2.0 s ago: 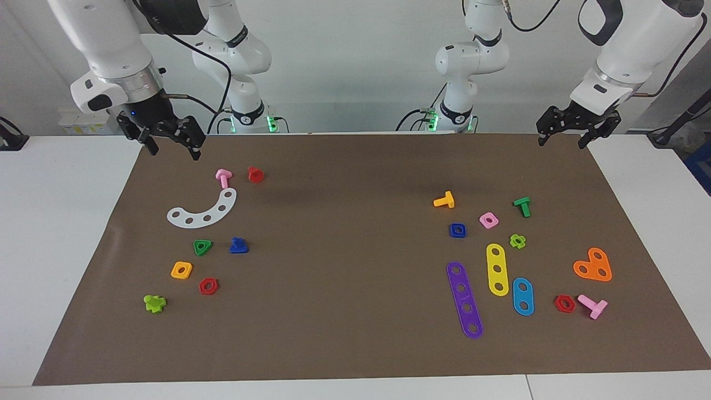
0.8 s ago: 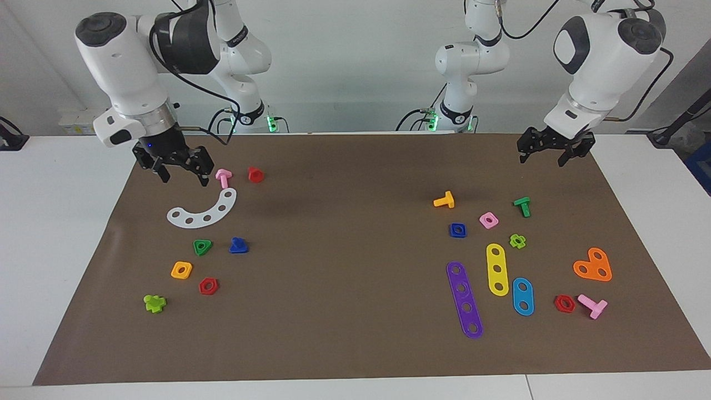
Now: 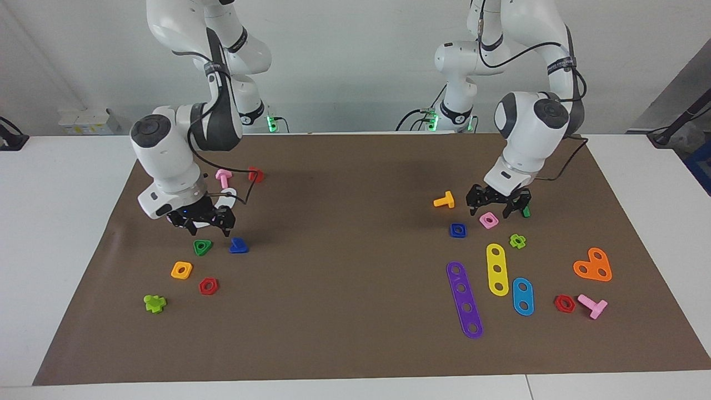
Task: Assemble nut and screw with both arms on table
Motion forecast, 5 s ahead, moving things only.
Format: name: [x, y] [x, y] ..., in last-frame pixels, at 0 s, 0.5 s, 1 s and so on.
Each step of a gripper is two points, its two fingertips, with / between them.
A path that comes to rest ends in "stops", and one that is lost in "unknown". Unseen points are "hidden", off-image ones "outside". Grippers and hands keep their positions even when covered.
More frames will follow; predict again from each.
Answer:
blue triangular-head screw: [239, 246] [239, 246] [239, 246] [239, 246] [240, 245] [288, 235] [336, 218] [350, 217] stops
blue square nut: [458, 230] [458, 230] [458, 230] [459, 230] [460, 229] [466, 226] [470, 224] [446, 221] [425, 217] [387, 214] [357, 214]
robot's left gripper: [474, 214]/[505, 216] [459, 227]/[486, 230] [449, 233]/[475, 235] [451, 233]/[470, 234] [454, 230]/[468, 231] [458, 226]/[473, 226] [462, 225]/[477, 225] [438, 222]/[453, 220] [417, 220]/[431, 215] [374, 218]/[386, 212] [352, 219]/[365, 213]
robot's right gripper: [195, 232]/[226, 234] [223, 244]/[249, 243] [227, 245]/[248, 244] [230, 246]/[243, 245] [234, 246]/[240, 246] [280, 237]/[286, 237] [333, 217]/[339, 217] [348, 215]/[354, 215] [339, 215]/[359, 217] [284, 214]/[315, 219] [203, 193]/[237, 198]

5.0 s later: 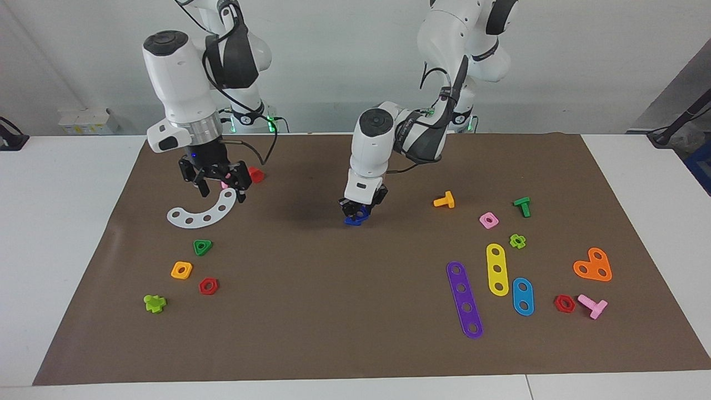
robot's left gripper: [353, 219]/[366, 214] [347, 216]/[360, 211] [348, 215]/[361, 208] [344, 211]/[357, 205] [342, 208]/[355, 202] [345, 210]/[357, 204] [343, 208]/[356, 202] [345, 210]/[358, 204] [349, 217]/[361, 211] [348, 216]/[360, 210] [353, 227]/[378, 214]
robot's right gripper: [208, 195]/[241, 201] [163, 168]/[200, 173] [151, 160]/[191, 164] [156, 158]/[196, 163] stops

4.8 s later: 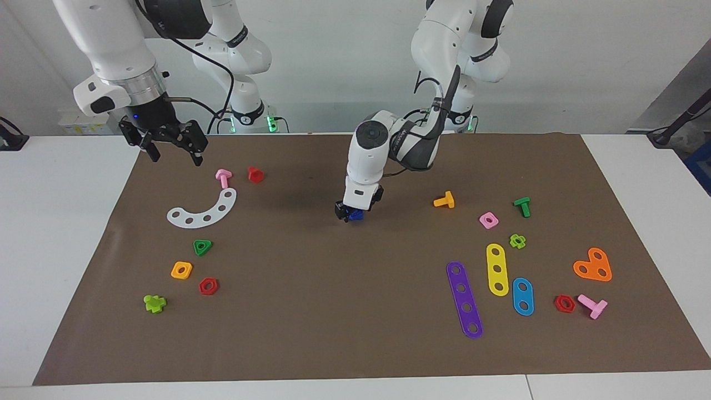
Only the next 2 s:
robot's left gripper: [346, 221]/[366, 211] [394, 230]/[421, 218] [486, 217]/[517, 211] [542, 200]/[574, 195] [550, 168]/[584, 163]

